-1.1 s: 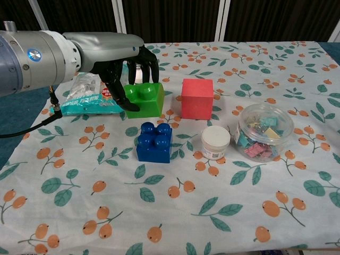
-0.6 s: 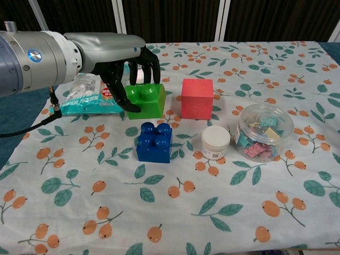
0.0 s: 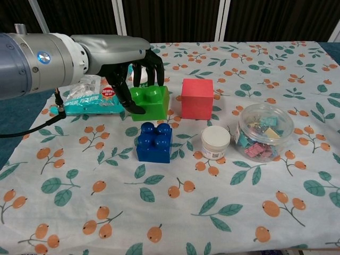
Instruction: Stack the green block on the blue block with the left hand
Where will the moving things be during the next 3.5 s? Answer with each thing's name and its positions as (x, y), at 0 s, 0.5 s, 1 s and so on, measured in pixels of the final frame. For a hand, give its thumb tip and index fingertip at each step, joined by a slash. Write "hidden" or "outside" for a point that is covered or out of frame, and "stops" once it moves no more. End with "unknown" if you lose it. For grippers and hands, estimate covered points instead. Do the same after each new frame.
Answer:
green toy block: (149, 103) (153, 109) (154, 116) (156, 122) (155, 124) (148, 120) (138, 115) (140, 116)
blue toy block: (155, 143) (155, 143) (155, 144) (155, 145) (153, 146) (145, 142) (134, 136) (134, 138)
five-fingered robot hand: (143, 112)/(160, 86) (147, 118)/(164, 92) (148, 125)/(165, 100) (149, 130)/(167, 106) (148, 132)/(167, 108) (145, 127)/(167, 97) (129, 112)/(159, 67) (112, 103)/(146, 50)

